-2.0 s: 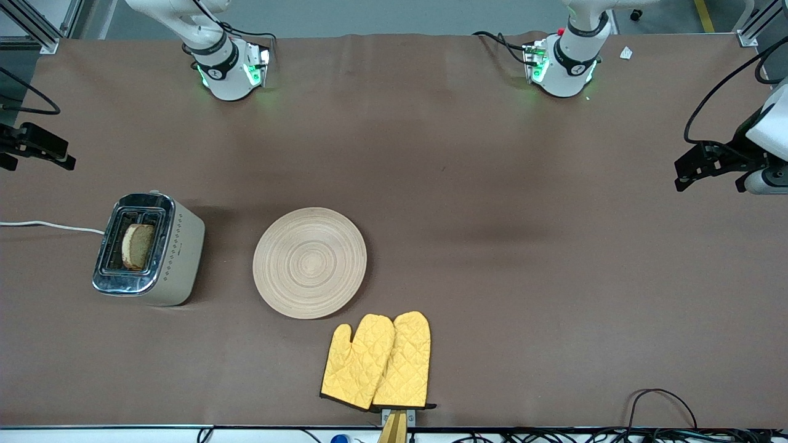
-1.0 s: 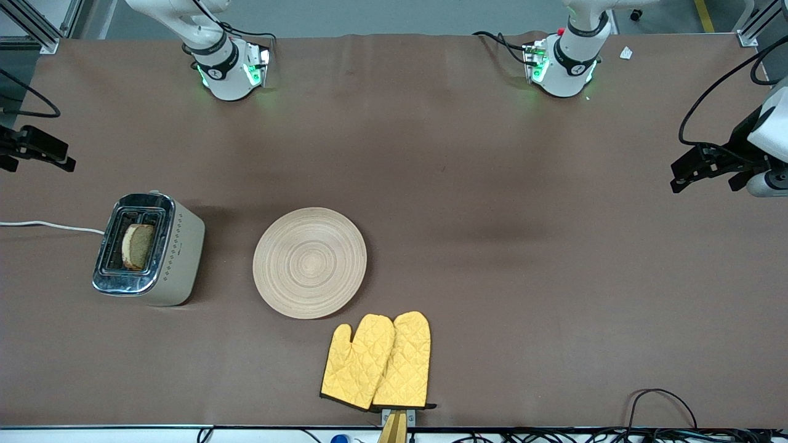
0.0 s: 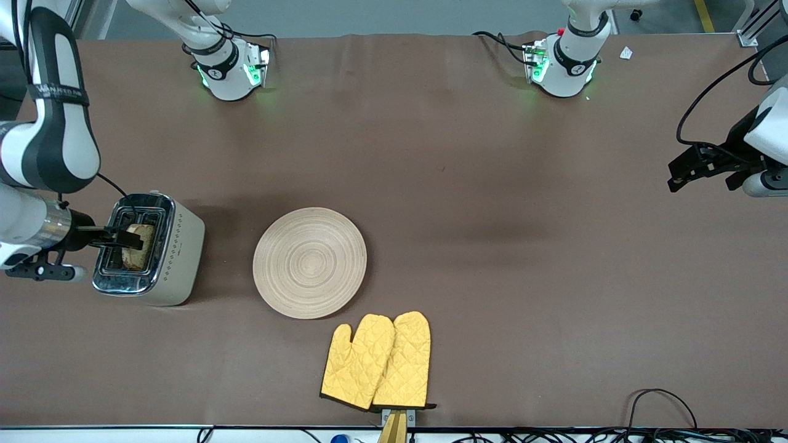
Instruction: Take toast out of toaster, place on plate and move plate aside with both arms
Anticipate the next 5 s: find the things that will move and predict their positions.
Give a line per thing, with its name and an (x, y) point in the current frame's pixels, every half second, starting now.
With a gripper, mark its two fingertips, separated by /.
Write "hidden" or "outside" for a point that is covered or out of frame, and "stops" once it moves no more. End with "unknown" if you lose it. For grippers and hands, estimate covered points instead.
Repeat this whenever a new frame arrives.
slice of toast: (138, 246) (129, 240) (120, 234) (111, 228) (183, 238) (258, 249) (305, 249) (305, 247) (294, 251) (286, 257) (288, 258)
robot's left gripper: (673, 187)/(726, 186) (673, 187)/(726, 186) (673, 187)/(726, 186) (673, 187)/(726, 186) (673, 187)/(726, 186) (673, 187)/(726, 186) (673, 187)/(726, 186) (666, 192)/(718, 190) (665, 192)/(716, 191) (660, 190)/(711, 189) (588, 192)/(629, 195)
robot's right gripper: (101, 243)/(138, 245) (114, 246)/(136, 248) (126, 245)/(129, 245) (83, 222)/(87, 223) (122, 209)/(126, 210) (237, 248)/(240, 249) (297, 245)/(300, 245) (282, 244)/(284, 244) (270, 249)/(272, 249) (259, 255)/(265, 256) (241, 256)/(265, 260)

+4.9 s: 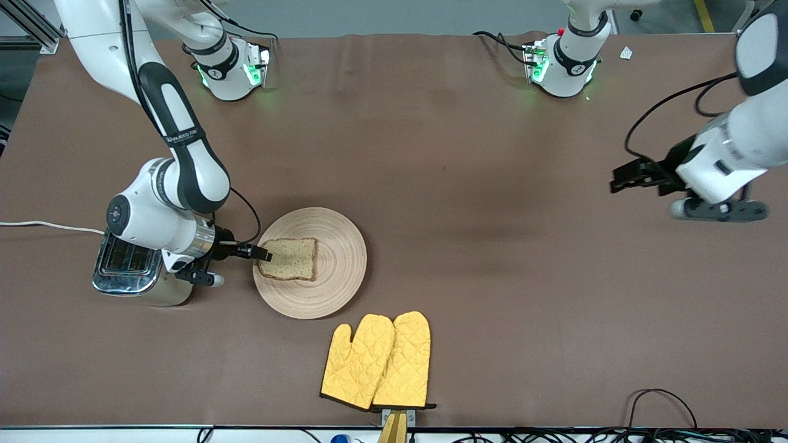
slice of toast: (288, 258) (288, 258) (288, 258) (288, 258) (288, 258) (288, 258) (288, 258) (290, 262) (300, 274) (331, 278) (444, 276)
round wooden plate: (310, 262) (310, 262) (310, 262) (310, 262) (310, 262) (310, 262) (310, 262) (312, 266) (321, 279) (355, 285) (467, 284)
robot's left gripper: (612, 188)/(655, 191) (510, 223)/(541, 223) (430, 253)/(455, 248) (382, 252)/(405, 251) (367, 251)/(386, 253) (353, 249)/(372, 253) (348, 251)/(365, 255) (348, 253)/(353, 255) (363, 272)/(365, 272) (403, 281)/(404, 281) (512, 283)/(513, 283)
robot's right gripper: (249, 254)/(269, 258) (192, 258)/(221, 261) (92, 228)/(129, 227) (17, 174)/(63, 174) (13, 163)/(64, 162) (32, 160)/(82, 162) (27, 160)/(77, 162) stops

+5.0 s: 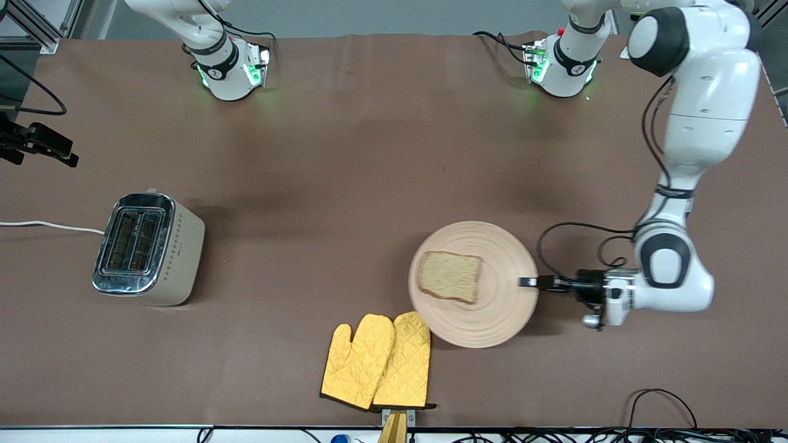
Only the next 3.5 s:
slice of toast: (449, 276) (517, 268) (545, 263) stops
round wooden plate: (473, 284) (542, 276) (570, 269) stops
robot's left gripper: (518, 283)/(519, 283) (589, 274)/(590, 275) (616, 268)/(617, 269) (625, 261)/(629, 268) (684, 258)/(703, 272) (683, 257)/(726, 276) (666, 221)/(717, 228) (666, 195)/(721, 201)

